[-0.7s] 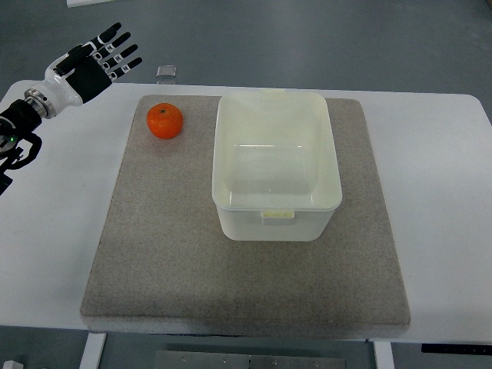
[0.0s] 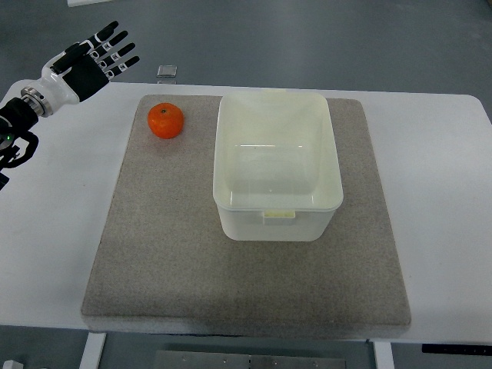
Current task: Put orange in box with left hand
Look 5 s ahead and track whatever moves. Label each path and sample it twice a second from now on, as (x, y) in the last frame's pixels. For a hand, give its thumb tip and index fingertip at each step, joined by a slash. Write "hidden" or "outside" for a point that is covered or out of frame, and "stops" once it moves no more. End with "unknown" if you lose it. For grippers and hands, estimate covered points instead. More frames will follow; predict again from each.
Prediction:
orange: (165, 121) (165, 121) (165, 121) (165, 121) (165, 121) (165, 121) (153, 91) (181, 72) (239, 110) (276, 148) (268, 150)
left robot hand: (88, 46)/(116, 23) (111, 74)/(135, 42) (134, 102)/(154, 61) (156, 130)/(172, 80) (162, 139)/(179, 93) (164, 142)/(180, 104) (152, 114)/(171, 77) (175, 99)/(204, 59) (227, 136)/(264, 101) (261, 170)/(304, 138) (260, 164)/(308, 118)

